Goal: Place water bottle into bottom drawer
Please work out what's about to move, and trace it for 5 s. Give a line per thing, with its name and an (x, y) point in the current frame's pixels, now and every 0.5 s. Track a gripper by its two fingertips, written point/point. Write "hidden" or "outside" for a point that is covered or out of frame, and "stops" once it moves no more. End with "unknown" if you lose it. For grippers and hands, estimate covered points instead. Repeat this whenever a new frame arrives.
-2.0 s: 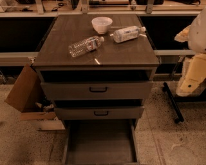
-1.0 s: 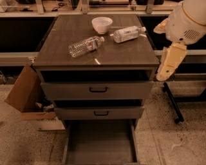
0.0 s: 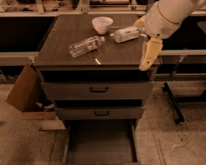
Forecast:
clear ribbed water bottle: (86, 46) (86, 46) (86, 46) (86, 46) (86, 46) (86, 46) (86, 46) (87, 48) (91, 49) (97, 51) (102, 53)
white gripper with yellow fingers: (142, 69)/(134, 25) (125, 61)/(115, 21) (118, 59)/(107, 20) (114, 59)/(103, 21) (109, 58)/(96, 24) (104, 58)/(89, 27) (100, 59)/(83, 30) (94, 57)/(84, 38) (95, 57)/(88, 41) (99, 58)/(94, 43) (104, 59)/(100, 45)

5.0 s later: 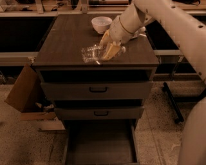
clear ribbed water bottle: (102, 53) (107, 57) (112, 61) (109, 72) (105, 83) (106, 96) (114, 114) (116, 130) (116, 138) (115, 138) (113, 137)
white gripper with yellow fingers: (104, 59)/(100, 45) (107, 63)/(105, 49) (111, 68)/(109, 53) (107, 79)/(107, 65) (103, 90)/(104, 76) (102, 103)/(105, 89) (109, 119)/(113, 107) (112, 135)/(116, 124) (111, 141)/(116, 131) (110, 142)/(115, 132) (109, 141)/(114, 132)

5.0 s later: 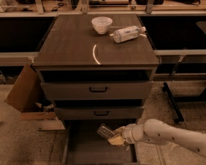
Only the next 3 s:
clear ribbed water bottle: (113, 137) (109, 142) (107, 146) (107, 146) (106, 145) (105, 143) (105, 141)
white gripper with yellow fingers: (109, 141)/(114, 132) (105, 146)/(110, 138) (104, 149)/(108, 141) (103, 149)/(107, 141) (103, 147)/(107, 140) (102, 145)/(107, 138) (102, 143)/(106, 136)

